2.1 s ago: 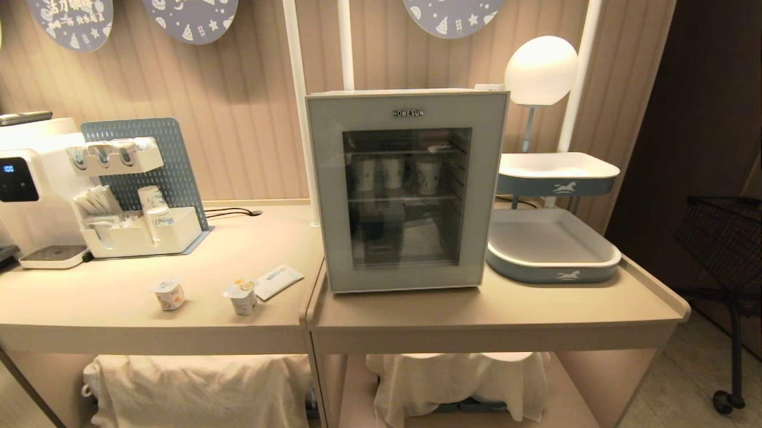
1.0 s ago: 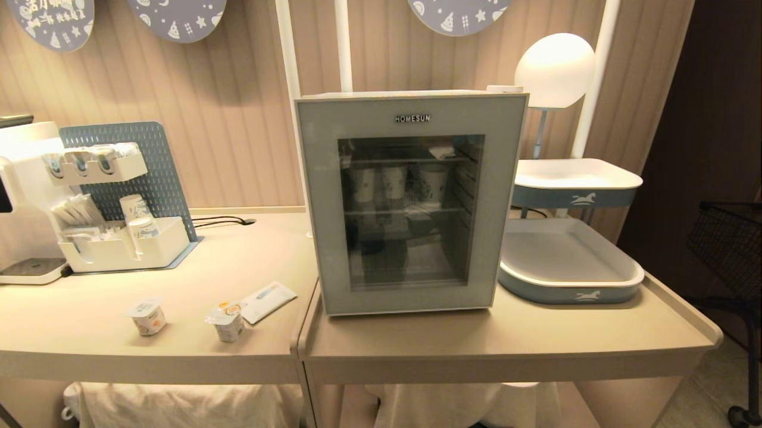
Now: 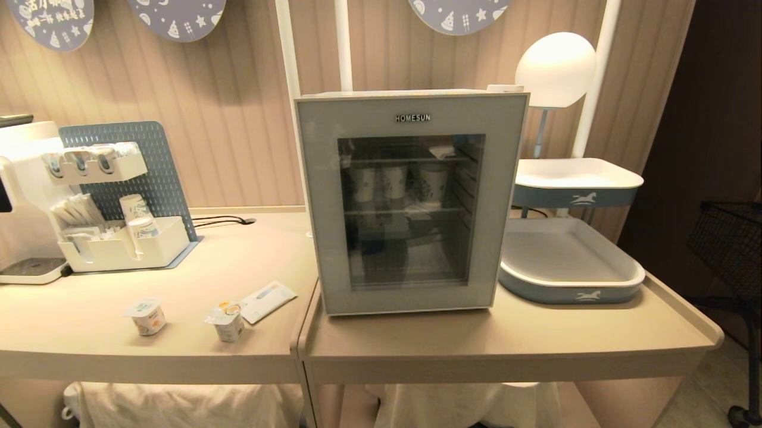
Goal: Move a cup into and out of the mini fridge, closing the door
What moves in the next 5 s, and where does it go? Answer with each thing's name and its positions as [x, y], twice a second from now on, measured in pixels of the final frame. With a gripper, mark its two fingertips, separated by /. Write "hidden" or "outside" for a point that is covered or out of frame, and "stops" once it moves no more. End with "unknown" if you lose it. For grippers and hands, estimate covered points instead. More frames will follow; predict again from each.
robot's left gripper: outside outside outside outside outside outside [180, 167]/[216, 150] [284, 192]/[295, 194] [301, 200]/[320, 207] [310, 206]/[329, 212] [319, 210]/[340, 217]

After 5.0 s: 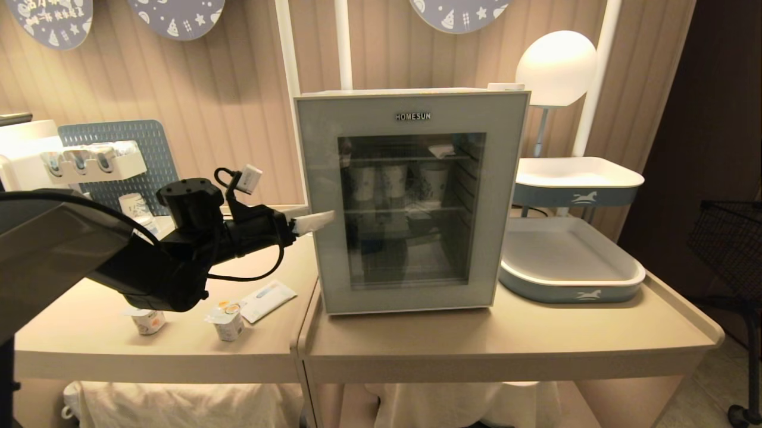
mini fridge glass door: [410, 207] [412, 209] [416, 215] [427, 228] [433, 233] [438, 237] [442, 240] [442, 240] [454, 244] [502, 260] [581, 263]
robot's left gripper: [319, 210]/[340, 217] [323, 214]/[342, 223] [322, 210]/[333, 225] [309, 186]/[315, 208] [308, 192]/[317, 206] [315, 206]/[325, 217] [321, 214]/[336, 225] [338, 233]/[343, 239] [374, 282]/[375, 283] [423, 349]/[424, 351] [438, 384]/[439, 388]

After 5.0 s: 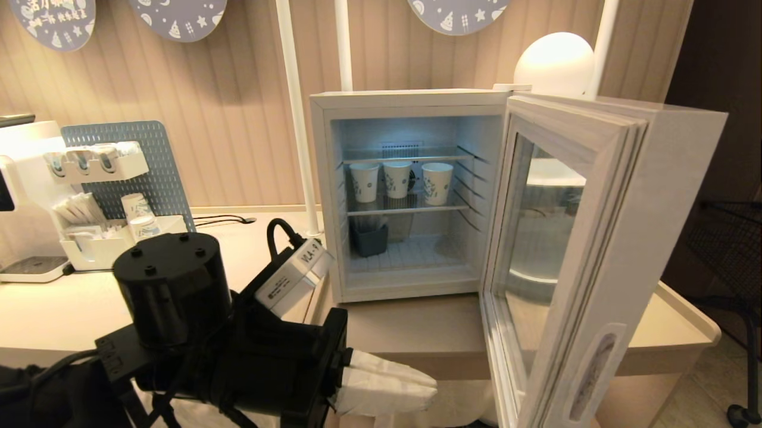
mini fridge glass door: [581, 263] [596, 263] [594, 263] [592, 263] [592, 263] [592, 263] [592, 263] [592, 263] [584, 259] [557, 247] [529, 233]
small yogurt cup with orange-printed lid: hidden hidden hidden [229, 319] [229, 319] [229, 319] [229, 319] [229, 319] [231, 315] [240, 300] [251, 282]
robot's left gripper: [438, 384]/[439, 388] [422, 340]/[422, 344] [124, 296]/[125, 299] outside outside outside outside stops

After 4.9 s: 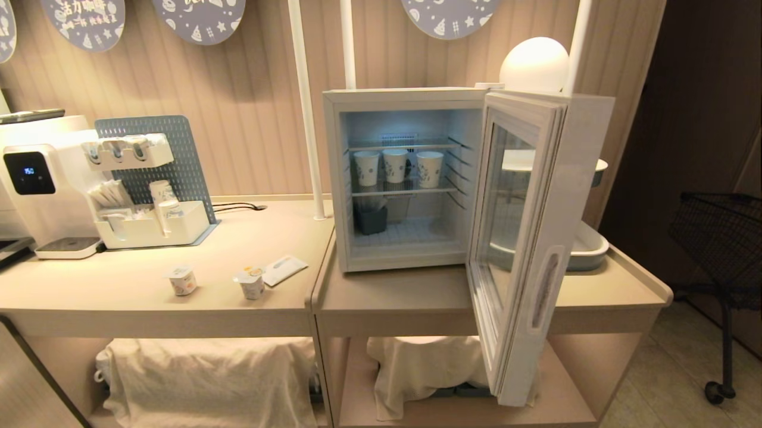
mini fridge glass door: [530, 234] [530, 229] [585, 225] [642, 222] [681, 221] [698, 219] [714, 218] [728, 220] [734, 236] [738, 252] [738, 252]
small yogurt cup with orange-printed lid: [250, 283] [257, 279] [296, 277] [336, 276] [375, 275] [409, 274] [443, 273] [472, 275] [480, 290] [488, 304] [488, 304]

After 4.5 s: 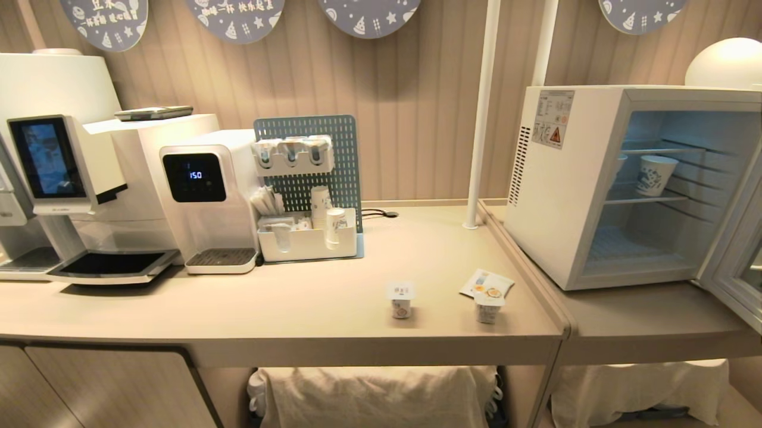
robot's right gripper: outside outside [658, 268]/[660, 268] [539, 352]/[540, 352] [525, 358]/[526, 358] [517, 341]/[519, 341] [509, 325]/[510, 325] [490, 319]/[513, 314] [480, 316]/[516, 308] [475, 307]/[516, 299] [465, 299]/[507, 291]

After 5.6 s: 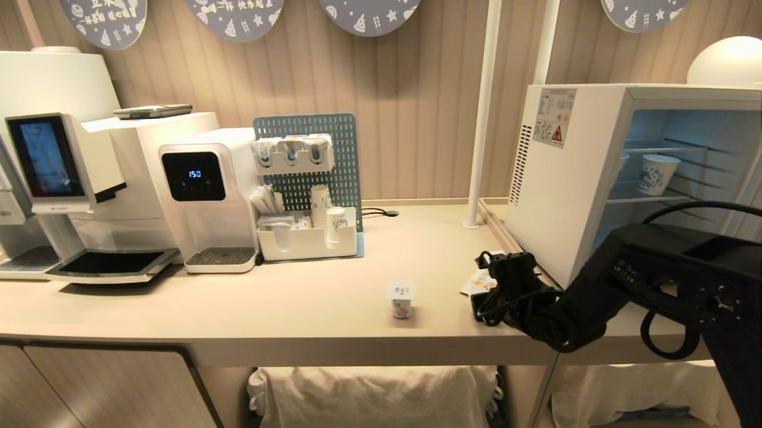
small yogurt cup with orange-printed lid: [489, 302] [489, 302] [510, 282] [530, 263] hidden hidden hidden hidden hidden hidden hidden
robot's right gripper: [473, 298]/[495, 294] [476, 298]/[495, 294] [482, 291]/[502, 288] [531, 258]/[557, 257] [737, 264]/outside outside stops

